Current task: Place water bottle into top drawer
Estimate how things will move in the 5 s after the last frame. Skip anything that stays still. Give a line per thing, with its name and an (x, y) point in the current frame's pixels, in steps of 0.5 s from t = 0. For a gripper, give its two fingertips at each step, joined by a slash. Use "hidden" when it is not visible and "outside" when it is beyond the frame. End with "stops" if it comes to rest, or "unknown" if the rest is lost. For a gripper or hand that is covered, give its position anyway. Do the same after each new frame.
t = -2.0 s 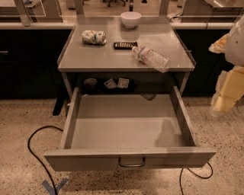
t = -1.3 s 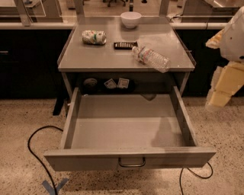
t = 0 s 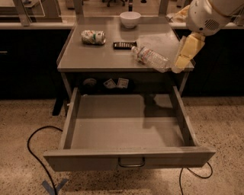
robot gripper: (176, 70)/(172, 19) (168, 68)/(167, 20) (164, 65)/(165, 20) (160, 63)/(165, 22) (155, 61)/(164, 23) (150, 64)/(159, 28) (146, 67)/(154, 32) (144, 66)/(157, 34) (145, 65)/(159, 38) (146, 65)/(160, 40) (146, 65)/(161, 41)

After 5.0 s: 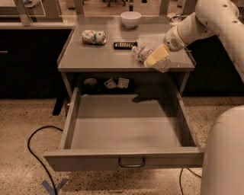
clear plastic water bottle: (151, 59) (151, 59) (151, 59) (151, 59) (150, 58) (148, 61) (147, 65) (147, 64) (147, 72) (147, 80) (146, 83)
robot gripper: (146, 65)/(161, 41) (145, 67)/(158, 44) (143, 69)/(156, 46) (145, 67)/(155, 48) (146, 64)/(152, 53) (145, 66)/(150, 55) (144, 70)/(149, 59) (144, 70)/(150, 58) (146, 78)/(150, 64) (146, 85)/(150, 71) (146, 90)/(149, 75)

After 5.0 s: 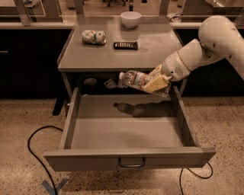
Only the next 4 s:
clear plastic water bottle: (146, 83) (141, 105) (138, 112) (135, 119) (132, 127) (132, 127) (132, 128) (131, 130) (130, 131)
robot gripper: (146, 90)/(149, 75) (140, 111)/(144, 98) (138, 118)/(141, 105) (135, 124)/(138, 112) (132, 132)/(135, 119) (132, 132)/(135, 119) (132, 134)/(135, 118) (133, 138)/(136, 117) (136, 141)/(136, 113)

